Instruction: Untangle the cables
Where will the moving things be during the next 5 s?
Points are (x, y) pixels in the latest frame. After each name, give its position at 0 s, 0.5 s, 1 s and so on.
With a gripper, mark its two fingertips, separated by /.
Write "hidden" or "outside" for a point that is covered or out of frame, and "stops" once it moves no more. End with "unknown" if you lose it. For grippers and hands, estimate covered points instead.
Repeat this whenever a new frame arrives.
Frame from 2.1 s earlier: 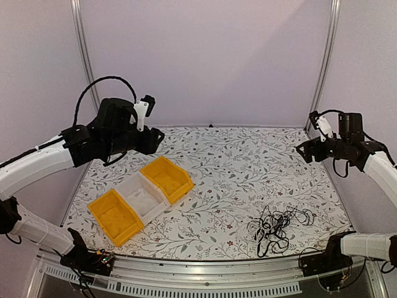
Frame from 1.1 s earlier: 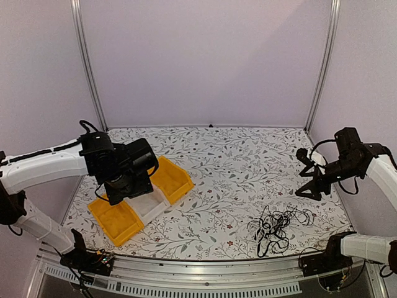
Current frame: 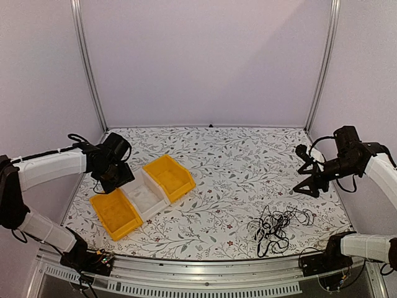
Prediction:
long thin black cable: (293, 218) (293, 218) (293, 218) (293, 218) (291, 211) (287, 195) (273, 174) (264, 160) (256, 144) (251, 130) (229, 118)
short thin black cable: (277, 225) (277, 225) (277, 225) (277, 225) (277, 223) (278, 219) (274, 209) (272, 205) stops
robot's left gripper: (115, 188)/(131, 179) (124, 176)/(140, 171) (172, 158)/(189, 160) (190, 165)/(205, 169) (197, 159)/(213, 163) (221, 145)/(235, 154) (250, 127)/(264, 140) (267, 132)/(268, 133) (248, 91)/(249, 91) (243, 80)/(244, 80) (231, 58)/(231, 58)
robot's right gripper: (295, 189)/(300, 172) (296, 194)/(300, 177) (301, 221)/(301, 198) (304, 217)/(305, 206) (299, 205)/(299, 205) (285, 158)/(285, 158) (273, 118)/(273, 117) (270, 111)/(270, 111) (265, 149)/(264, 134) (251, 153)/(251, 138) (248, 166)/(249, 162)

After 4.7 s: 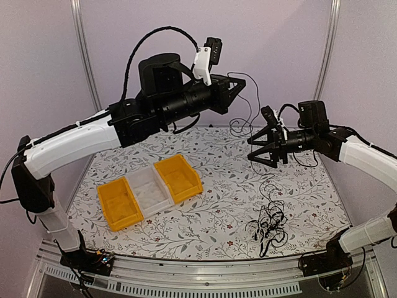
long thin black cable: (249, 127) (211, 110) (172, 94) (135, 85) (154, 110) (200, 148) (222, 165) (224, 165) (229, 158) (232, 148) (232, 135)
robot's left gripper: (243, 82)/(243, 82) (209, 40)/(210, 40) (189, 30)/(190, 30) outside (169, 33)/(169, 33) (222, 103)/(223, 103) (232, 112)/(233, 112) (235, 116)/(236, 116) (227, 132)/(228, 132) (229, 138)/(229, 139) (214, 173)/(215, 173)
robot's right gripper: (249, 157)/(249, 142) (250, 163)/(250, 163) (258, 153)/(259, 150) (260, 162)/(261, 158) (252, 116)/(252, 104) (251, 111)/(249, 96) (244, 134)/(240, 123) (240, 133)/(236, 125) (238, 108)/(238, 108) (241, 94)/(241, 94) (254, 64)/(253, 64)

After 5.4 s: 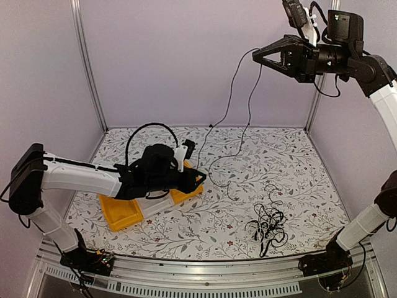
long thin black cable: (230, 129) (237, 146) (228, 149) (228, 149) (223, 154) (159, 118) (117, 126) (111, 160) (111, 145) (105, 132) (110, 160)
robot's left gripper: (198, 175)/(206, 177) (179, 162)/(194, 168) (219, 117)/(233, 125) (230, 125)/(241, 132) (235, 125)/(236, 125) (164, 43)/(165, 43) (99, 71)/(99, 71) (102, 117)/(102, 117) (98, 85)/(98, 84) (90, 75)/(90, 74) (95, 112)/(96, 112)
robot's right gripper: (255, 57)/(254, 57) (241, 83)/(241, 82) (235, 98)/(235, 98) (235, 97)/(235, 96) (234, 99)/(234, 97) (250, 167)/(253, 156) (250, 179)/(253, 167) (249, 180)/(252, 168) stops

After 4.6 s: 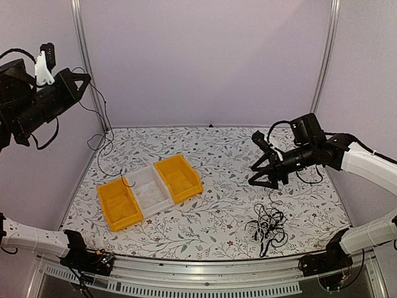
long thin black cable: (104, 133) (111, 164) (113, 191) (114, 202) (116, 206) (117, 206) (118, 204) stops
short thin black cable: (273, 204) (273, 204) (273, 204) (273, 204) (273, 204) (273, 204) (273, 204) (273, 204) (273, 204) (273, 204) (273, 190)
robot's left gripper: (89, 78)/(90, 78) (98, 117)/(98, 117) (109, 165)/(109, 165) (111, 184)/(111, 183) (120, 195)/(120, 195) (124, 201)/(124, 201) (115, 191)/(130, 186) (134, 156)/(153, 153) (157, 155)/(175, 153) (156, 157)/(175, 155) (167, 152)/(185, 150)
robot's right gripper: (250, 182)/(253, 169) (249, 183)/(252, 171) (251, 187)/(254, 175) (253, 191)/(256, 178) (255, 194)/(258, 180) (256, 194)/(259, 179) (266, 187)/(270, 175) (275, 185)/(279, 181) (275, 181)/(278, 176) (272, 186)/(275, 182) (273, 182)/(273, 181)

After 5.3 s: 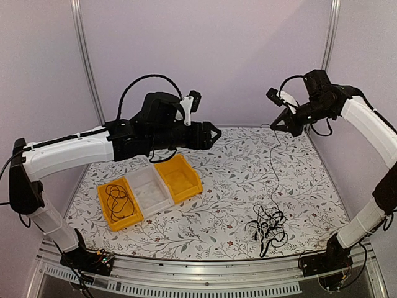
short thin black cable: (274, 172) (276, 153) (266, 146) (242, 143) (216, 144) (161, 166) (128, 182) (117, 192) (119, 200) stops
robot's left gripper: (203, 133)/(221, 134) (263, 123)/(277, 131) (278, 129)/(280, 130) (252, 124)/(252, 125) (221, 114)/(221, 114) (165, 138)/(166, 138) (119, 150)/(119, 150) (106, 165)/(106, 165) (114, 183)/(114, 183) (119, 196)/(119, 196) (112, 192)/(124, 186)
robot's right gripper: (272, 128)/(272, 128) (274, 94)/(274, 94) (271, 95)/(271, 95) (270, 104)/(270, 104) (269, 114)/(271, 112) (269, 123)/(271, 121) (269, 125)/(271, 123) (269, 130)/(272, 128) (270, 132)/(272, 130) stops

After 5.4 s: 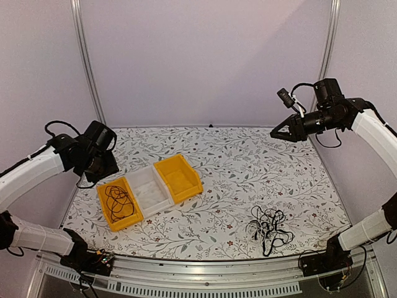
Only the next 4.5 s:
tangle of black and white cables: (269, 230) (269, 230) (269, 230) (269, 230) (269, 230) (269, 229) (268, 227) (263, 222) (261, 220) (259, 217)
robot's left gripper: (103, 174)/(115, 168) (140, 140)/(151, 138) (197, 170)/(207, 172) (189, 177)/(200, 177) (177, 173)/(188, 172) (168, 176)/(179, 174) (185, 167)/(197, 169) (241, 157)/(249, 163) (249, 160)/(249, 160) (248, 150)/(249, 150)
robot's right gripper: (272, 135)/(274, 132) (274, 157)/(276, 154) (276, 206)/(275, 200) (264, 205)/(264, 200) (254, 203)/(255, 200) (257, 213)/(258, 212) (248, 186)/(248, 186) (249, 157)/(249, 157) (253, 157)/(252, 151) (253, 183)/(255, 166)

